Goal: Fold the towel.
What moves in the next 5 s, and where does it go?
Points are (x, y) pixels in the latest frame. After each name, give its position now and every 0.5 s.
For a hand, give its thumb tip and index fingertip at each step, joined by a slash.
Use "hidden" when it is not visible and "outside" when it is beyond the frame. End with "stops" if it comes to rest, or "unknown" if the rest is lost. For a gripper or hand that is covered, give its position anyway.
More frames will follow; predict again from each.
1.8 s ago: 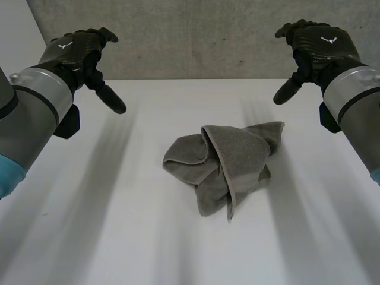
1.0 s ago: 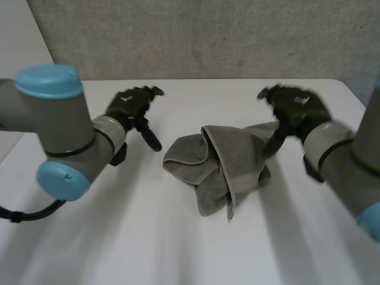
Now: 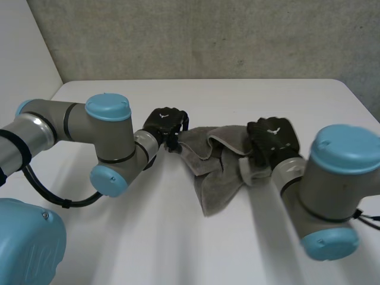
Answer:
grey towel: (229, 162) (230, 162) (248, 162) (261, 151) (237, 148) (237, 181) (237, 188) stops
left robot hand: (176, 146)/(186, 130) (181, 163)/(190, 137) (180, 165)/(186, 139) (194, 119)/(199, 107) (134, 58)/(151, 42) (148, 159)/(159, 141) (160, 173)/(170, 151) (172, 166)/(181, 142) (181, 161)/(190, 129) (186, 169)/(193, 128) (175, 169)/(180, 137)
right robot hand: (255, 162)/(250, 135) (274, 169)/(267, 146) (315, 163)/(308, 147) (319, 107)/(311, 92) (321, 78)/(298, 73) (282, 155)/(270, 147) (275, 177)/(265, 169) (276, 181)/(265, 173) (275, 182)/(264, 174) (275, 184)/(262, 176) (274, 186)/(262, 178)

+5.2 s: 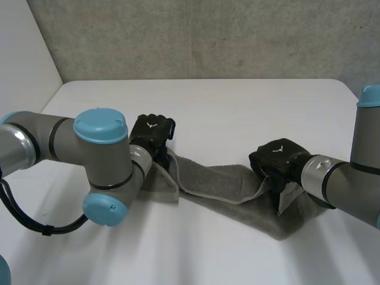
grey towel: (236, 189) (221, 144) (190, 45) (189, 143) (190, 144) (191, 146) (192, 139) (194, 134) (195, 143) stops
left robot hand: (166, 165)/(170, 138) (166, 126)/(175, 104) outside (126, 161)/(129, 139) (125, 164)/(128, 144) (125, 167)/(127, 148) (116, 167)/(125, 147) (107, 159)/(113, 144) (109, 162)/(114, 149) (110, 166)/(116, 152) (110, 167)/(117, 152)
right robot hand: (274, 186)/(262, 178) (273, 140)/(264, 129) outside (260, 187)/(243, 177) (267, 189)/(255, 177) (274, 190)/(267, 177) (293, 173)/(286, 160) (304, 163)/(297, 150) (308, 165)/(301, 154) (297, 196)/(288, 163) (294, 192)/(284, 174)

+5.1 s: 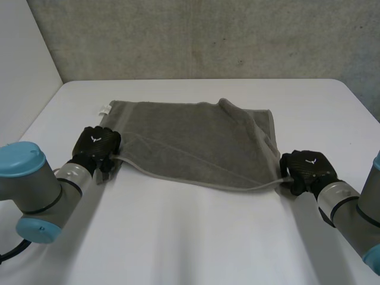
grey towel: (195, 144) (199, 138) (205, 128) (203, 151) (201, 159) (199, 153) (199, 150) (198, 151) (198, 152) (205, 153) (229, 151)
left robot hand: (110, 167)/(117, 153) (111, 166)/(119, 151) (91, 125)/(94, 115) (94, 134)/(97, 125) (105, 138)/(110, 130) (112, 126)/(117, 117) (112, 132)/(118, 115) (103, 148)/(112, 114) (97, 163)/(108, 118) (104, 173)/(111, 147) (103, 173)/(114, 136)
right robot hand: (293, 189)/(284, 176) (308, 164)/(300, 148) (313, 121)/(305, 109) (313, 137)/(301, 131) (307, 144)/(295, 135) (292, 134)/(280, 124) (288, 138)/(277, 126) (286, 155)/(279, 141) (288, 169)/(284, 154) (311, 174)/(305, 160) (344, 164)/(338, 150)

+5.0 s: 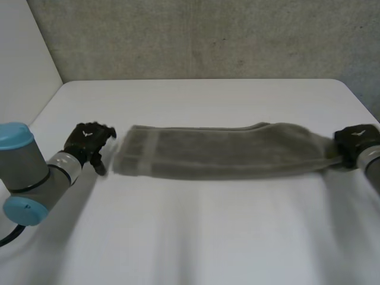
grey towel: (229, 151) (219, 153) (210, 154) (210, 154) (210, 153) (211, 153) (217, 155) (220, 156) stops
left robot hand: (103, 173)/(114, 136) (123, 164)/(137, 118) (143, 155)/(159, 99) (191, 165)/(206, 115) (178, 162)/(182, 119) (158, 162)/(154, 122) (152, 154)/(149, 109) (145, 139)/(143, 86) (153, 156)/(156, 99) (153, 159)/(156, 102) (148, 148)/(149, 88)
right robot hand: (344, 164)/(338, 150) (284, 163)/(271, 138) (224, 162)/(203, 126) (263, 192)/(240, 147) (264, 191)/(245, 151) (269, 187)/(253, 154) (262, 168)/(245, 138) (260, 162)/(243, 130) (294, 181)/(282, 151) (288, 183)/(277, 160) (295, 150)/(287, 135)

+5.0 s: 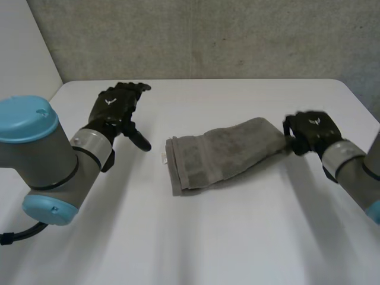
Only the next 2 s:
grey towel: (223, 154) (213, 157) (204, 159) (195, 161) (195, 161)
left robot hand: (148, 148)/(149, 88) (156, 157)/(159, 99) (164, 167)/(169, 110) (172, 176)/(179, 121) (121, 106)/(116, 30)
right robot hand: (295, 150)/(287, 135) (271, 159)/(260, 134) (247, 168)/(233, 133) (223, 177)/(206, 131) (278, 101)/(275, 36)

